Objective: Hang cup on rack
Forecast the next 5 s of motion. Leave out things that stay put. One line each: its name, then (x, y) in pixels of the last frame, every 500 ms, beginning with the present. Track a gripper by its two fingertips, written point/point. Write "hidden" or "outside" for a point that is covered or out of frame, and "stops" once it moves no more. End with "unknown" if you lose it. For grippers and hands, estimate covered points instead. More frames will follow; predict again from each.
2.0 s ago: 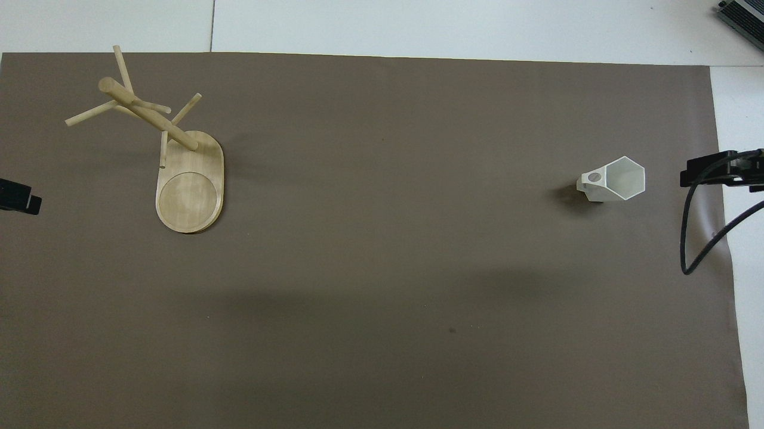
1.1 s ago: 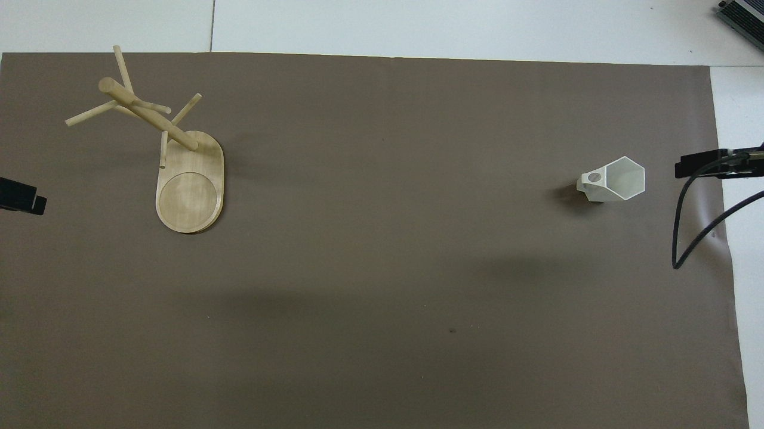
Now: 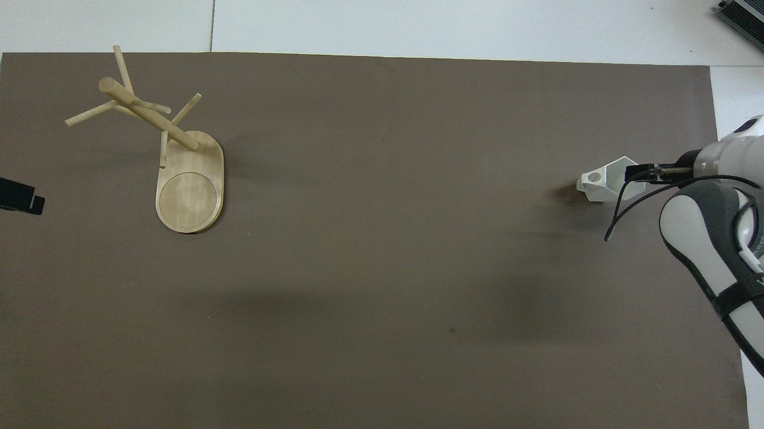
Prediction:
white hexagonal cup: (614, 180) (614, 180) (614, 180) (606, 174) (560, 141) (471, 118) (371, 139) (306, 165) (280, 190) (281, 188) (284, 178)
robot's left gripper: (33, 205)/outside (32, 205)/outside (33, 205)/outside (44, 206)/outside (43, 206)/outside (78, 202)/(17, 190) (108, 216)/(62, 182) (165, 227)/(142, 174) (212, 219)/(198, 163) (242, 232)/(233, 176) (264, 234)/(254, 178)
robot's right gripper: (668, 178)/(623, 176) (656, 181)/(622, 179) (639, 180)/(636, 180) (636, 180)/(634, 180) (595, 144)/(593, 144) (496, 122)/(495, 121) (390, 143)/(388, 142) (335, 166)/(333, 165) (311, 191)/(309, 191) (316, 184)/(314, 184) (318, 178)/(316, 178)

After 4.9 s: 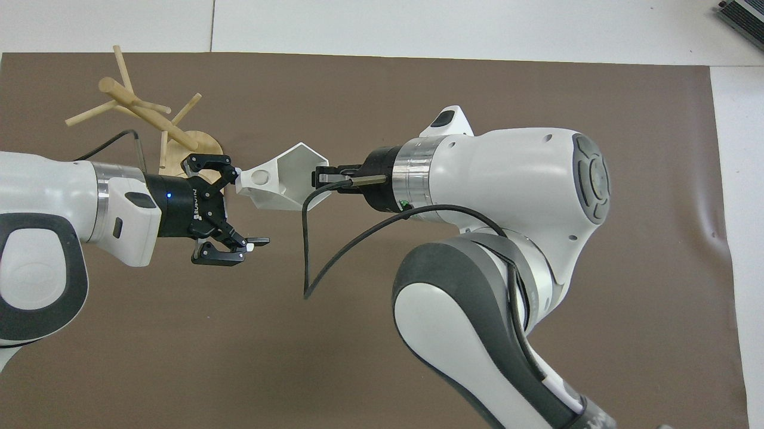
white hexagonal cup: (284, 179) (284, 178) (283, 178) (284, 179) (282, 178) (281, 178) (263, 165) (243, 154) (224, 141) (214, 134) (205, 124)
robot's left gripper: (264, 237)/(255, 182) (265, 222)/(252, 166) (276, 218)/(261, 162) (279, 210)/(267, 168) (280, 211)/(268, 172) (280, 212)/(268, 174) (264, 200)/(248, 165) (250, 189)/(227, 162) (237, 178)/(211, 155) (220, 168)/(193, 147) (220, 158)/(191, 141)
robot's right gripper: (318, 178)/(316, 178) (317, 176)/(315, 176) (317, 177)/(315, 177) (317, 178)/(315, 178) (317, 178)/(312, 178) (334, 175)/(293, 174) (392, 156)/(344, 149) (577, 148)/(523, 149) (701, 163)/(639, 157) (748, 193)/(678, 188) outside/(708, 195)

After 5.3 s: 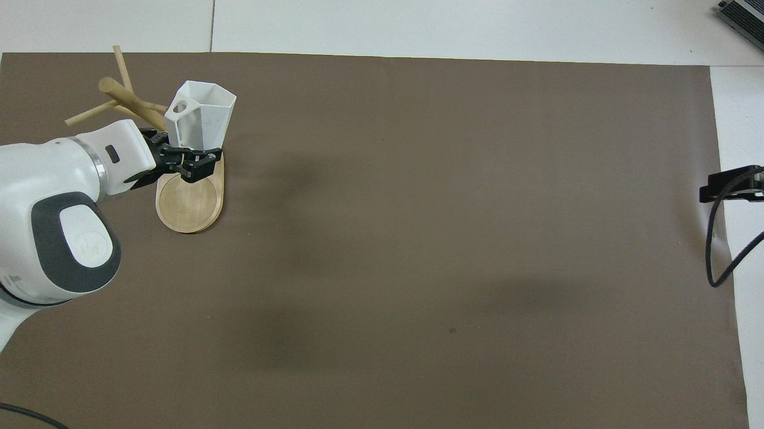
white hexagonal cup: (201, 116) (189, 108) (183, 109) (173, 106) (167, 105) (172, 113) stops
robot's left gripper: (215, 150)/(186, 136) (210, 143)/(180, 135) (209, 140)/(179, 137) (201, 134)/(172, 135) (194, 125)/(167, 131) (198, 124)/(159, 132) (179, 135)/(133, 135) (129, 175)/(71, 167) (88, 182)/(23, 172) (79, 195)/(12, 185) (73, 196)/(5, 186)

